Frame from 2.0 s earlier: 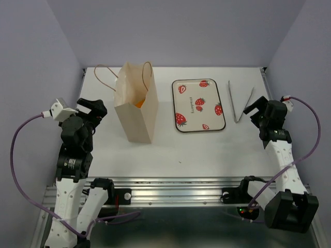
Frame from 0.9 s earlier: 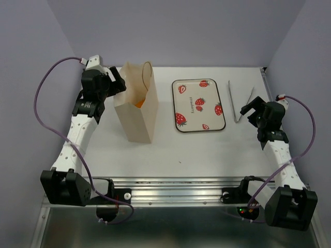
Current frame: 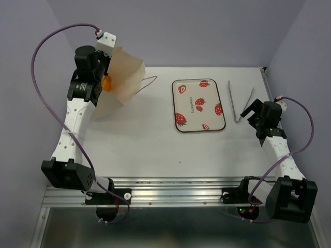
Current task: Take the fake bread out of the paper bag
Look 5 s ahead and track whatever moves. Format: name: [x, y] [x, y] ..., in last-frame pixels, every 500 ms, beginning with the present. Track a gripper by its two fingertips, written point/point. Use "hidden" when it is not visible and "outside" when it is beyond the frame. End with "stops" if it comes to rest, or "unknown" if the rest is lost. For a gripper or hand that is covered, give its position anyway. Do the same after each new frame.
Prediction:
paper bag: [112, 85] [128, 106] [130, 105] [131, 105] [130, 105] [130, 105] [130, 107] [130, 110] [130, 112] stops
metal tongs: [239, 102] [239, 102] [239, 102] [239, 102] [238, 100] [238, 97] [240, 95] [232, 99] [214, 111] [191, 126] [167, 131]
robot's left gripper: [102, 58]/[102, 58] [146, 102]/[146, 102] [144, 94]/[144, 94] [143, 95]/[143, 95] [144, 95]/[144, 95] [143, 95]/[143, 95] [142, 96]/[142, 96] [140, 100]/[140, 100] [140, 101]/[140, 101] [142, 102]/[142, 102] [144, 104]/[144, 104]
robot's right gripper: [245, 112]/[259, 123] [248, 114]/[261, 126] [239, 110]/[253, 117] [233, 109]/[247, 113] [231, 104]/[246, 107] [234, 100]/[243, 102] [239, 103]/[242, 104] [224, 104]/[228, 105] [210, 116]/[215, 115] [190, 132]/[194, 130] [165, 139]/[170, 137]

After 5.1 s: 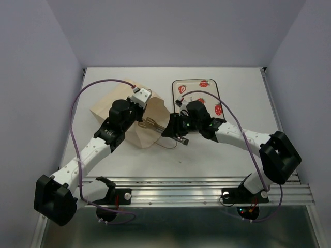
long braided bread loaf: hidden hidden hidden hidden hidden hidden [143, 123] [151, 126] [168, 142] [190, 140] [191, 114]
metal tongs: [162, 131] [153, 122] [148, 121] [147, 120] [147, 119] [152, 123] [162, 129] [176, 134] [198, 149] [213, 150] [210, 122]
robot's right gripper: [161, 135]/[167, 134] [148, 127]/[155, 127] [145, 126]/[153, 127] [144, 125]/[152, 127] [146, 125]/[150, 126] [151, 123]/[155, 123] [161, 132]/[165, 131] [173, 138]/[177, 137] [195, 153]/[199, 152] [210, 151]/[215, 151] [208, 119]/[213, 119]

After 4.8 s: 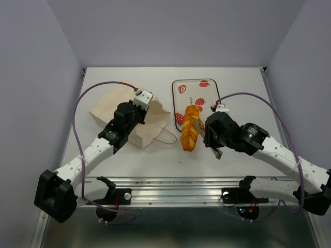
paper bag: [131, 114] [131, 114] [132, 115] [133, 116] [137, 118] [141, 119] [142, 119] [142, 119] [142, 119] [142, 118] [142, 116]
long braided bread loaf: [190, 128] [192, 97] [200, 102] [199, 106] [201, 105] stops
metal tongs: [207, 138] [213, 103] [226, 102] [224, 106] [227, 106] [227, 105] [228, 102] [228, 100] [216, 117] [209, 134] [193, 142]
robot's left gripper: [145, 107]/[145, 107] [145, 106]/[145, 106] [143, 104]/[143, 104] [145, 109]/[145, 109] [151, 115]/[151, 115] [152, 115]/[152, 115] [151, 115]/[151, 115] [150, 114]/[150, 114] [150, 115]/[150, 115] [151, 113]/[151, 113] [155, 112]/[155, 112]
robot's right gripper: [205, 139]/[211, 139] [211, 106]/[215, 106] [224, 105]/[227, 104] [224, 109]/[226, 108] [226, 109]/[228, 109] [226, 108]/[230, 108] [226, 106]/[231, 106] [230, 99]/[235, 99] [211, 115]/[215, 114] [208, 139]/[212, 137] [192, 153]/[194, 151]

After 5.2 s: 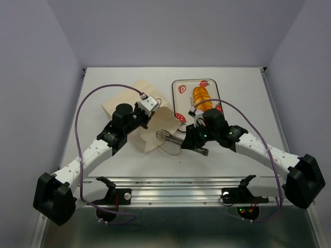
paper bag: [142, 116] [142, 115] [141, 115] [140, 115] [139, 115] [140, 115] [142, 116] [142, 116] [140, 115] [138, 115] [132, 114]
metal tongs: [182, 143] [172, 127] [166, 125] [164, 122] [162, 122] [160, 122] [158, 123] [160, 123] [168, 121] [178, 134] [188, 137]
robot's left gripper: [155, 112]/[155, 112] [154, 110]/[154, 110] [154, 110]/[154, 110] [154, 110]/[154, 110] [154, 109]/[154, 109] [156, 109]/[156, 109] [158, 110]/[158, 110] [158, 110]/[158, 110] [155, 108]/[155, 108] [152, 106]/[152, 106] [146, 104]/[146, 104]
robot's right gripper: [180, 147]/[185, 145] [169, 130]/[174, 127] [163, 131]/[169, 127] [162, 127]/[169, 123] [160, 128]/[166, 123] [160, 127]/[168, 123] [159, 129]/[166, 124] [161, 127]/[164, 125] [167, 125]/[171, 123] [178, 136]/[182, 134] [185, 147]/[188, 146]

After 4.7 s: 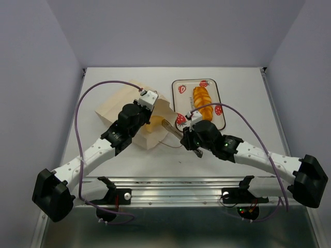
paper bag: [137, 115] [130, 114] [125, 114] stops
croissant: [155, 122] [163, 122] [175, 108] [182, 104] [183, 113] [182, 118] [183, 119] [183, 119] [183, 117] [186, 116] [188, 116]
metal tongs: [182, 138] [191, 137] [204, 124] [211, 121] [210, 129] [209, 132] [209, 133] [210, 131] [214, 129] [217, 127] [220, 122]
robot's left gripper: [150, 106]/[150, 106] [143, 103]/[143, 103] [138, 101]/[138, 101] stops
robot's right gripper: [181, 141]/[184, 139] [189, 141]/[192, 140] [201, 124]/[202, 125] [210, 120]/[211, 123] [210, 129]/[209, 133] [209, 131]/[208, 135] [209, 132]/[209, 135] [211, 128]/[210, 136] [214, 125]/[212, 133] [217, 123]/[215, 131] [219, 121]/[217, 128]

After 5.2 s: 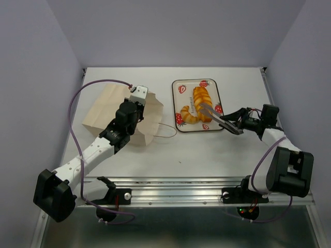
paper bag: [124, 115] [136, 117] [137, 118] [138, 119] [138, 119] [137, 119] stops
metal tongs: [220, 119] [202, 118] [190, 126] [178, 135] [170, 137] [165, 136] [161, 134] [156, 132] [153, 130] [152, 129] [151, 129]
robot's left gripper: [139, 102]/[139, 102] [144, 103]/[144, 103] [149, 112]/[149, 112] [151, 115]/[151, 115] stops
robot's right gripper: [220, 117]/[219, 124] [201, 120]/[203, 122] [193, 138]/[195, 136] [175, 147]/[179, 144] [166, 141]/[171, 137] [161, 141]/[167, 137] [157, 141]/[164, 135] [154, 139]/[161, 133] [150, 134]/[158, 129] stops

